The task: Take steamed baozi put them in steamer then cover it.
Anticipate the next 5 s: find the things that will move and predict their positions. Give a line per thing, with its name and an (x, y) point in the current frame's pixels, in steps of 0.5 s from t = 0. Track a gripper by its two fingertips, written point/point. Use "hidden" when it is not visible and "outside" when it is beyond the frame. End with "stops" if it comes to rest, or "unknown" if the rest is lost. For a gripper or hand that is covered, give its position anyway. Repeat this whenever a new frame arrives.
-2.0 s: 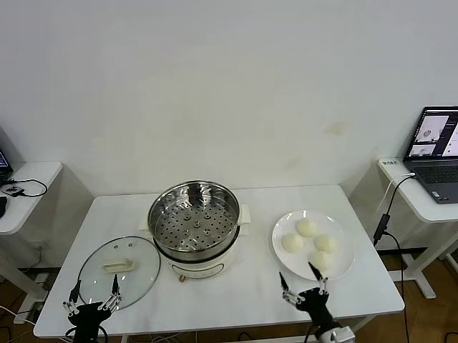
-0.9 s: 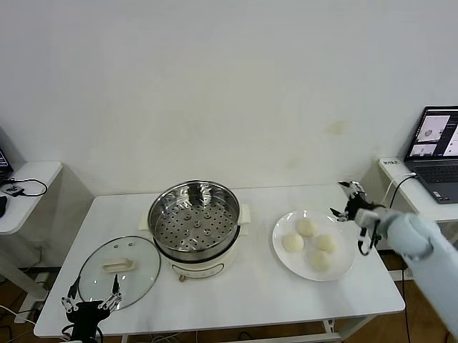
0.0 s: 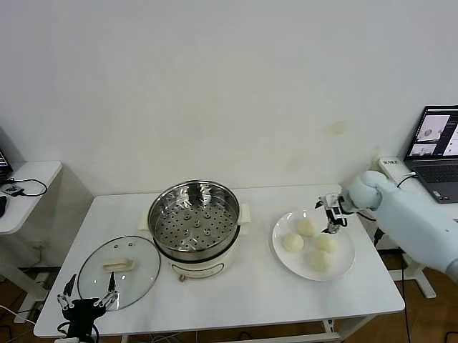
white baozi: (306, 227) (306, 227) (306, 227) (307, 227) (304, 218) (285, 183) (228, 177) (194, 196) (192, 206) stops
robot's right gripper: (316, 211)/(322, 234) (309, 219)/(316, 241) (305, 218)/(311, 239) (307, 222)/(311, 236) (308, 211)/(312, 225) (282, 169)/(287, 185) (217, 172)/(226, 187) (188, 195)/(201, 206) (185, 200)/(199, 209) (183, 198)/(202, 209) (186, 180)/(207, 195)

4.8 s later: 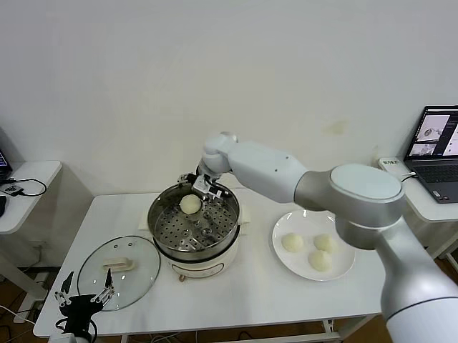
white baozi: (293, 242) (293, 242) (293, 242) (293, 242) (293, 242) (293, 242) (293, 242) (293, 241) (294, 236) (260, 217) (217, 201)
robot's right gripper: (182, 188)/(204, 202) (216, 166)/(233, 187) (285, 183)/(294, 209) (306, 215)/(313, 240) (300, 231)/(307, 255) (294, 236)/(300, 258) (293, 236)/(297, 254) (293, 238)/(297, 252) (295, 231)/(299, 244) (282, 189)/(285, 203) (226, 171)/(228, 186)

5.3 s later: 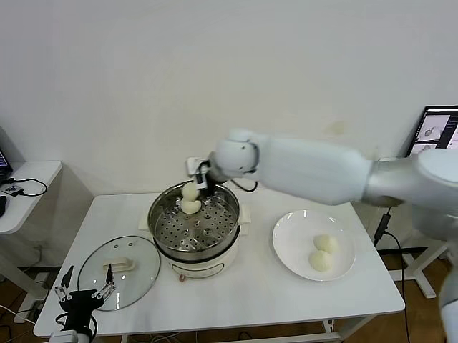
white baozi: (191, 191) (168, 217) (171, 222) stops
robot's left gripper: (72, 266)/(109, 263) (71, 266)/(108, 264) (71, 266)/(108, 263) (72, 265)/(109, 263) (72, 265)/(109, 263) (75, 262)/(112, 260) (81, 263)/(117, 262) (82, 264)/(118, 264) (82, 267)/(118, 265) stops
robot's right gripper: (194, 185)/(196, 201) (171, 209)/(174, 225) (173, 213)/(176, 229) (172, 215)/(175, 232) (176, 203)/(182, 229) (220, 187)/(230, 213) (285, 201)/(297, 227) (319, 233)/(331, 260) (323, 247)/(335, 273) (314, 247)/(325, 271) (313, 249)/(324, 272)

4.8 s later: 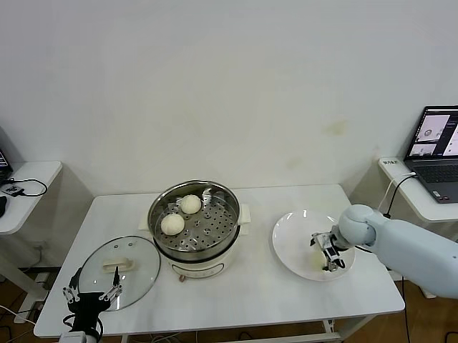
white baozi: (320, 260) (320, 260) (320, 260) (320, 256) (316, 238) (289, 207) (251, 191) (219, 214) (194, 234) (196, 240) (198, 242)
robot's left gripper: (80, 268)/(116, 267) (80, 268)/(116, 267) (80, 268)/(117, 267) (79, 269)/(116, 267) (79, 267)/(115, 266) (79, 265)/(115, 264) (75, 264)/(112, 262) (71, 263)/(108, 261) stops
robot's right gripper: (313, 248)/(323, 272) (316, 250)/(325, 271) (319, 254)/(326, 271) (319, 255)/(325, 269) (319, 242)/(325, 256) (298, 194)/(303, 209) (240, 179)/(247, 194) (200, 211)/(212, 223) (189, 229)/(204, 238) (190, 239)/(207, 246) (187, 237)/(212, 247)

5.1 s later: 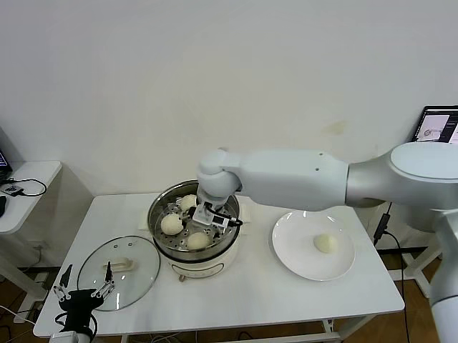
white baozi: (326, 243) (326, 243) (326, 243) (326, 243) (326, 243) (326, 243) (326, 243) (320, 229) (303, 205) (252, 181) (214, 195)
robot's left gripper: (70, 266)/(108, 262) (71, 262)/(108, 259) (77, 257)/(114, 256) (76, 260)/(113, 259) stops
robot's right gripper: (186, 233)/(213, 244) (206, 193)/(231, 210) (285, 184)/(300, 209) (323, 216)/(332, 240) (324, 230)/(332, 254) (323, 233)/(329, 256) (324, 236)/(330, 254) (327, 237)/(331, 251) (312, 204)/(315, 218) (259, 173)/(262, 189) (218, 188)/(220, 204)

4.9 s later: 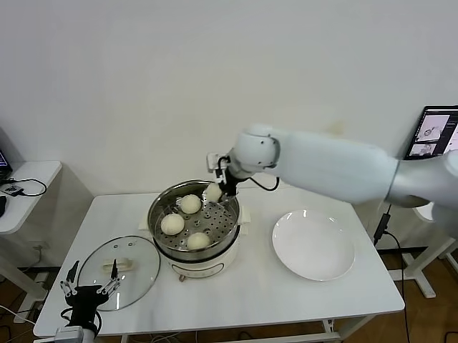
white baozi: (214, 192) (214, 204) (215, 216) stops
robot's left gripper: (77, 261)/(113, 260) (77, 260)/(113, 258) (77, 260)/(114, 258) (77, 261)/(113, 259) (78, 259)/(114, 257) (74, 256)/(110, 255) (63, 249)/(97, 255) (77, 258)/(92, 275) (101, 254)/(107, 271) (112, 242)/(117, 259) (116, 236)/(120, 252)
robot's right gripper: (221, 183)/(224, 199) (216, 202)/(217, 218) (216, 210)/(217, 225) (216, 207)/(217, 230) (225, 186)/(224, 213) (251, 169)/(237, 194) (315, 176)/(289, 192) (375, 219)/(344, 225) (384, 239)/(352, 245) (384, 246)/(352, 251) (381, 251)/(349, 256)

